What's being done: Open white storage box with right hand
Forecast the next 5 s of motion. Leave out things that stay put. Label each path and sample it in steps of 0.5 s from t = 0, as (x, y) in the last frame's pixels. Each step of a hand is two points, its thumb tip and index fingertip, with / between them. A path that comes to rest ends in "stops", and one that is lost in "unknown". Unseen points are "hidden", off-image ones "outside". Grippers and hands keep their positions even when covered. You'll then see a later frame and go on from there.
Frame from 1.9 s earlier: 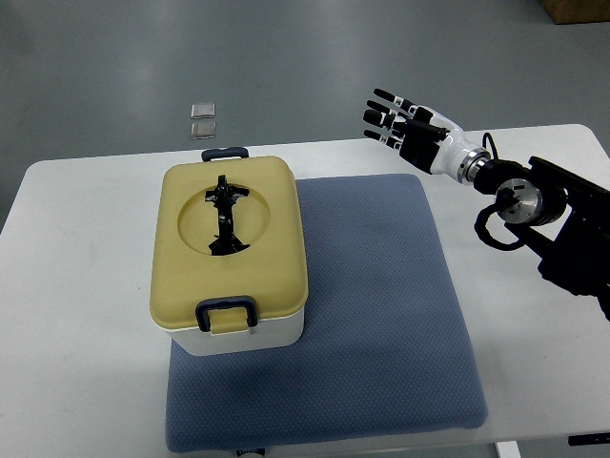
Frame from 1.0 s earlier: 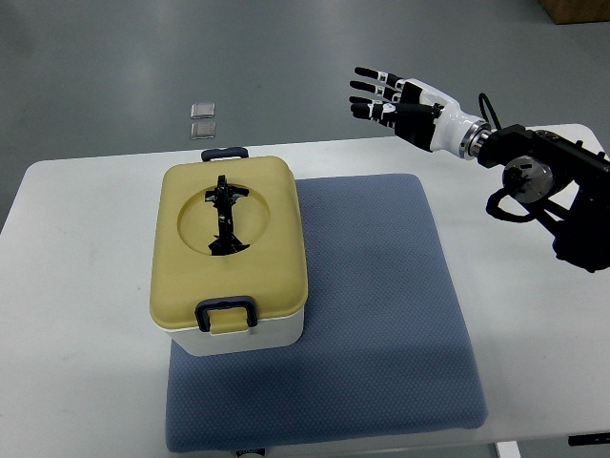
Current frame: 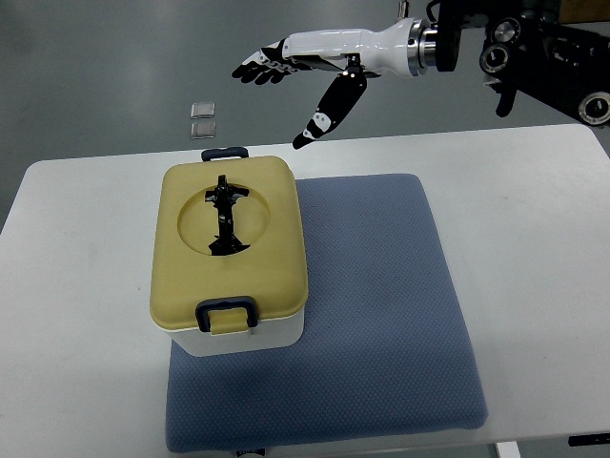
yellow lid with black handle: (229, 239) (229, 239) (229, 239) (229, 239) (229, 239) (229, 239) (229, 239) (229, 239) (225, 235) (212, 228) (223, 193)
white and black robot hand: (295, 145)/(234, 74) (260, 204)/(179, 166) (241, 238)/(151, 223) (247, 234)/(160, 229) (249, 228)/(171, 231) (247, 222)/(184, 228) (238, 216)/(201, 225) (234, 211)/(215, 222) (230, 203)/(213, 215) (222, 183)/(202, 195) (234, 141)/(210, 150)

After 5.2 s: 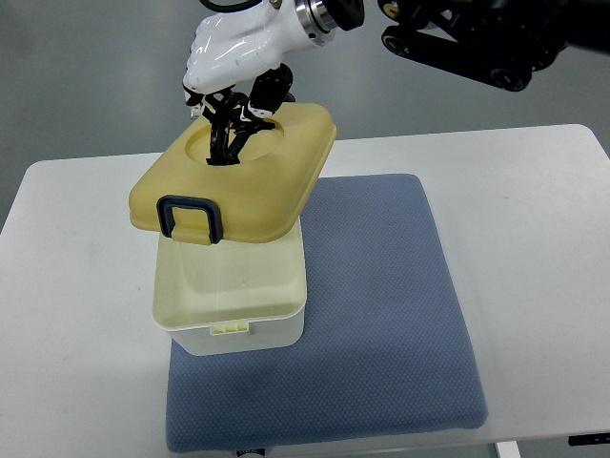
yellow lid with black handle: (234, 170) (279, 123) (368, 122) (395, 152) (408, 182) (413, 201) (405, 218) (396, 236) (396, 247) stops
white and black robot hand: (245, 116)/(218, 124) (302, 64)/(276, 72) (396, 67)/(370, 79) (423, 103)/(399, 111) (435, 139)/(413, 147) (439, 162)/(417, 167) (429, 179)/(407, 184) (421, 199)/(380, 196) (423, 206)/(354, 187) (430, 195)/(361, 158) (389, 121)/(366, 57)

